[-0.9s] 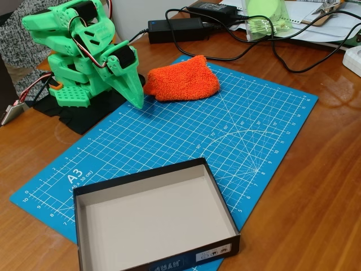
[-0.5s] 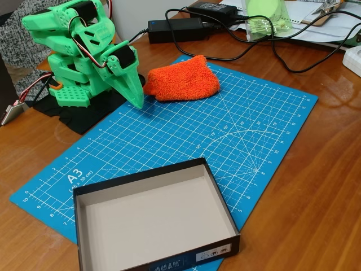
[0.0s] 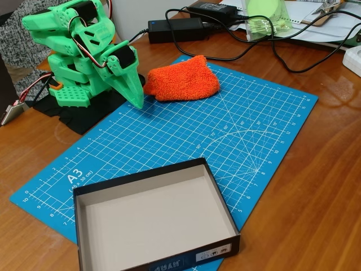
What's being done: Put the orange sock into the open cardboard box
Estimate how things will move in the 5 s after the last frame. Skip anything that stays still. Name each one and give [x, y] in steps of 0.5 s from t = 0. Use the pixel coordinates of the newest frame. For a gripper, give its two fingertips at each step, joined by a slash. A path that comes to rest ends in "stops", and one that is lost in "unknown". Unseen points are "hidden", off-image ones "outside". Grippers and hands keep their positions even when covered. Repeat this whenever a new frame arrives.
orange fuzzy sock: [182, 81] [182, 81] [182, 81] [182, 81] [182, 82] [181, 84] [181, 79] [181, 68] [172, 95] [150, 147] [134, 187]
gripper: [141, 107]/[141, 107] [160, 58]/[170, 50] [164, 24]/[173, 12] [173, 68]/[176, 56] [178, 85]/[178, 73] [173, 89]/[174, 87] [222, 21]/[223, 20] [194, 68]/[197, 66] [172, 100]/[174, 98] [164, 147]/[165, 148] [132, 190]/[132, 191]

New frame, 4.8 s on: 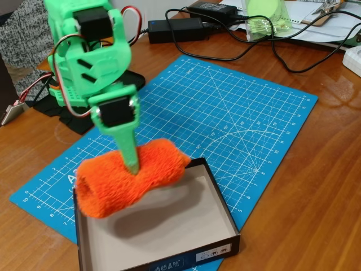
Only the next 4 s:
orange fuzzy sock: [129, 177] [140, 202] [152, 227] [153, 231] stops
gripper: [138, 174]/[138, 175] [142, 199]/[142, 201] [146, 201]/[146, 209] [149, 187]/[155, 195] [190, 64]/[190, 64] [174, 61]/[174, 61] [168, 80]/[168, 80] [167, 86]/[167, 86] [156, 99]/[156, 99]

